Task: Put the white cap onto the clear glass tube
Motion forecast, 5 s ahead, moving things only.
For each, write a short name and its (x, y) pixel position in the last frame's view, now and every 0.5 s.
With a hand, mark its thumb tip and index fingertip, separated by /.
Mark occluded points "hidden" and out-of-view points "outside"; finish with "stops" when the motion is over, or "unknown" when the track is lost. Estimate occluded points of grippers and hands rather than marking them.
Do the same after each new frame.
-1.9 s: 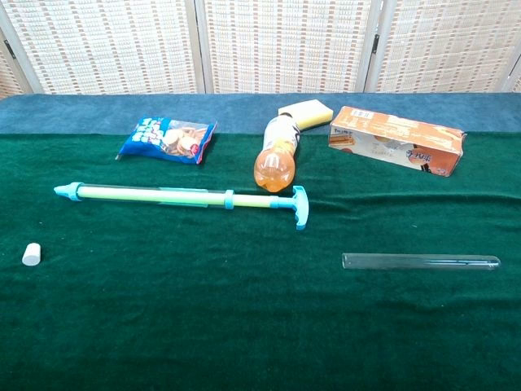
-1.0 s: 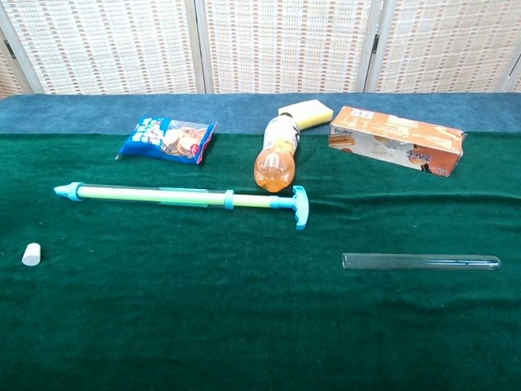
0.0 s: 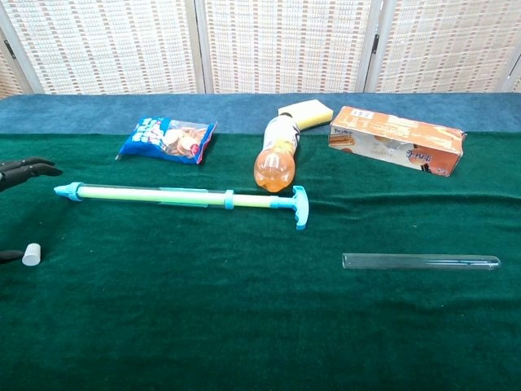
white cap: (32, 254) (32, 252) (34, 242) (36, 229) (34, 232) stops
left hand: (24, 254)/(62, 173) (33, 256)/(68, 178) (36, 242)/(67, 174) (38, 220)/(64, 162) (34, 224)/(62, 168) (25, 233)/(55, 162) (5, 222)/(41, 155) (6, 224)/(27, 195) (24, 235)/(42, 212) (26, 238)/(41, 225) (26, 237)/(38, 226)

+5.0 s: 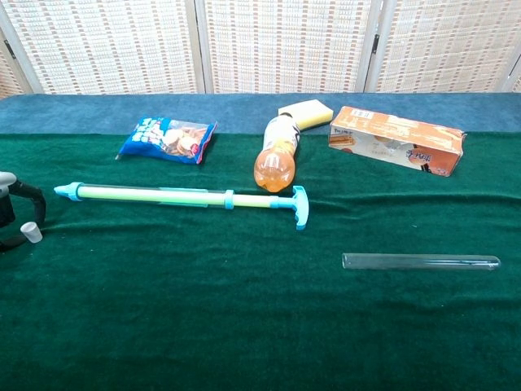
white cap: (31, 232) (31, 232) (31, 229) (27, 206) (18, 200) (18, 214) (20, 221) (17, 226) (16, 224) (25, 183) (58, 88)
clear glass tube: (421, 261) (421, 261) (421, 261) (421, 261) (421, 261) (421, 261) (421, 261) (419, 257) (415, 255) (393, 235) (308, 187)
left hand: (26, 237)/(38, 226) (26, 237)/(37, 226) (26, 233)/(36, 223) (20, 209)/(29, 199) (11, 202)/(22, 192) (11, 216)/(22, 206) (13, 224)/(23, 214) (11, 228)/(21, 218) (9, 227)/(20, 217) (17, 186)/(27, 175) (47, 92)/(59, 79)
right hand: outside outside outside outside (501, 235)/(466, 188) (456, 262)/(433, 225) (428, 273)/(412, 242) (418, 267)/(406, 250) (414, 265)/(402, 251) (392, 245)/(381, 231) (316, 197)/(305, 183)

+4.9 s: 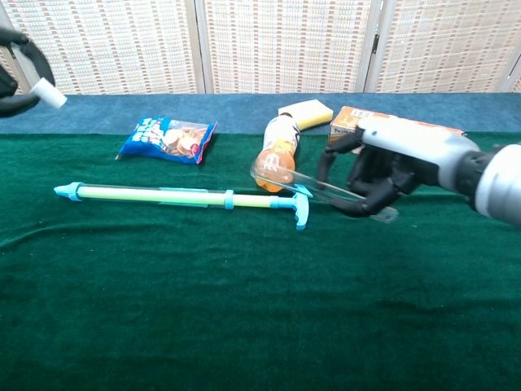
white cap: (49, 93) (94, 68) (121, 68) (127, 74) (130, 77) (133, 81) (142, 108) (164, 150) (194, 211) (218, 262) (217, 253)
clear glass tube: (324, 193) (246, 161) (214, 155) (207, 149) (206, 149) (199, 150) (213, 159) (239, 176) (266, 216) (285, 247) (283, 237)
left hand: (38, 97)/(50, 84) (80, 72)/(95, 58) (107, 72)/(123, 56) (114, 79)/(129, 63) (117, 82)/(133, 67) (121, 86)/(136, 71) (116, 119)/(149, 42) (100, 138)/(142, 19) (78, 146)/(116, 32) (58, 151)/(93, 41) (28, 147)/(58, 44)
right hand: (331, 202)/(320, 187) (253, 177)/(247, 165) (221, 169)/(213, 157) (214, 165)/(208, 153) (212, 163)/(206, 153) (201, 164)/(200, 155) (217, 172)/(214, 160) (246, 187)/(239, 173) (270, 225)/(263, 213) (291, 255)/(279, 239) (319, 198)/(297, 175)

